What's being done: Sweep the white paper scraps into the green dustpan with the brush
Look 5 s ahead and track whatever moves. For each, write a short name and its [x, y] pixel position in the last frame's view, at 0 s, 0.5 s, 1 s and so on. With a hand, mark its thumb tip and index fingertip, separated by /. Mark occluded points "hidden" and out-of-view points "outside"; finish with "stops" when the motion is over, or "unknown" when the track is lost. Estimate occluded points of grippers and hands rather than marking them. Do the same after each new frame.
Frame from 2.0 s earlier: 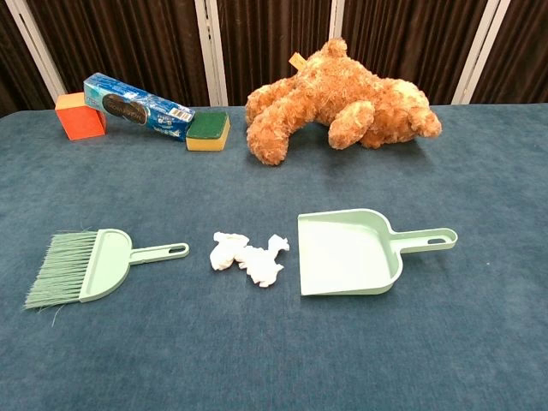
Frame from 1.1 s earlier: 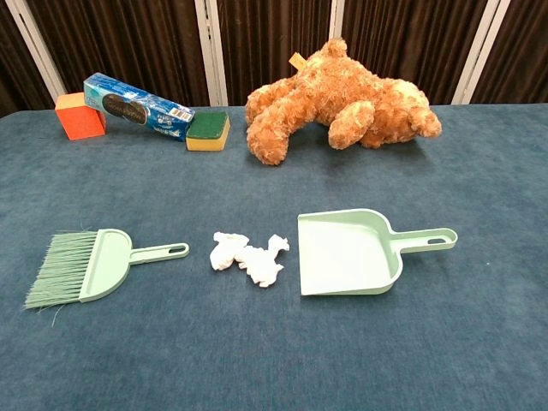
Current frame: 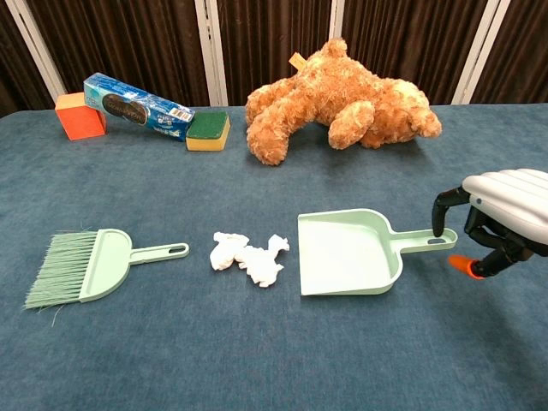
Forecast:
green dustpan: [358, 251] [358, 251] [358, 251] [357, 254] [354, 256] [352, 251] [353, 249] [357, 249] [363, 248] [368, 250] [371, 252]
left robot hand: outside outside outside outside outside outside [74, 229]/[104, 177] [94, 241]/[116, 200] [129, 258]/[141, 230] [140, 268]/[149, 242] [143, 268]/[148, 246]
right robot hand: [450, 259]/[438, 235] [440, 253]/[420, 215] [430, 264]/[413, 227] [431, 259]/[420, 232] [428, 253]/[418, 232] [428, 249]/[417, 227] [429, 247]/[418, 224] [433, 247]/[422, 225] [439, 247]/[428, 226] [443, 248]/[432, 227] [445, 249]/[434, 228]

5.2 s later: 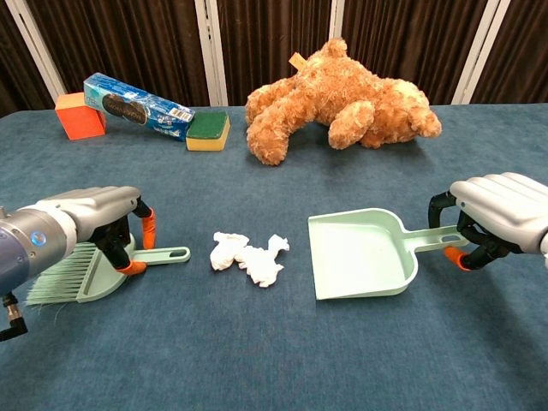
green hand brush: [96, 265] [146, 242] [205, 232] [257, 229] [312, 199] [294, 179] [274, 195] [312, 207] [371, 197] [369, 162] [276, 110]
green dustpan: [372, 253] [371, 253] [360, 256] [358, 259] [358, 256] [358, 259] [352, 258] [350, 251] [356, 249] [362, 255] [369, 212]
crumpled white paper scrap: [228, 250] [228, 250] [228, 250] hidden hidden [315, 230] [311, 230] [323, 226] [360, 226] [364, 229] [392, 197]
crumpled white paper scrap: [263, 260] [263, 260] [263, 260] [275, 261] [305, 260] [304, 259] [298, 257] [316, 251] [373, 250] [376, 254] [378, 219]
left robot hand: [144, 267]/[148, 247] [181, 232]/[185, 212] [233, 216]/[235, 195] [289, 211]/[287, 190] [340, 175]/[335, 155] [317, 155]/[312, 135] [294, 173]/[292, 153] [333, 186]/[329, 166] [395, 176]/[389, 154] [394, 136]/[386, 116] [292, 84]/[287, 63]
right robot hand: [445, 250]/[434, 229] [446, 248]/[434, 227] [436, 253]/[425, 230] [434, 252]/[421, 230] [433, 250]/[422, 228] [434, 253]/[422, 231] [428, 254]/[417, 231] [425, 247]/[415, 224] [432, 245]/[421, 223] [439, 248]/[427, 226] [441, 243]/[407, 187]

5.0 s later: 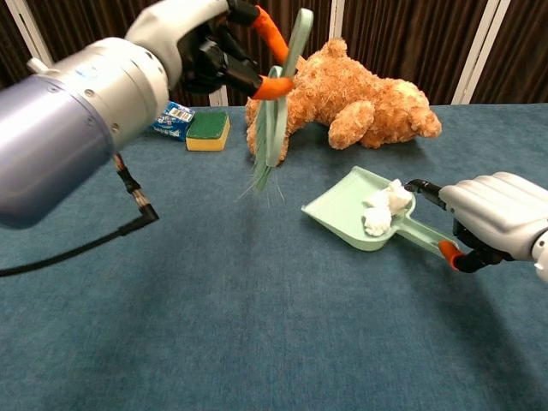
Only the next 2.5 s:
green hand brush: [276, 110] [224, 108] [174, 129] [160, 202] [186, 243] [186, 243]
left robot hand: [292, 84]/[287, 63] [235, 84]/[232, 59] [175, 126]/[190, 93] [144, 187]/[172, 158] [133, 193]/[199, 97] [40, 205]/[99, 91]
right robot hand: [441, 243]/[407, 187] [471, 230]/[433, 174] [498, 218]/[461, 160] [504, 220]/[467, 162] [514, 211]/[483, 150] [546, 184]/[544, 117]

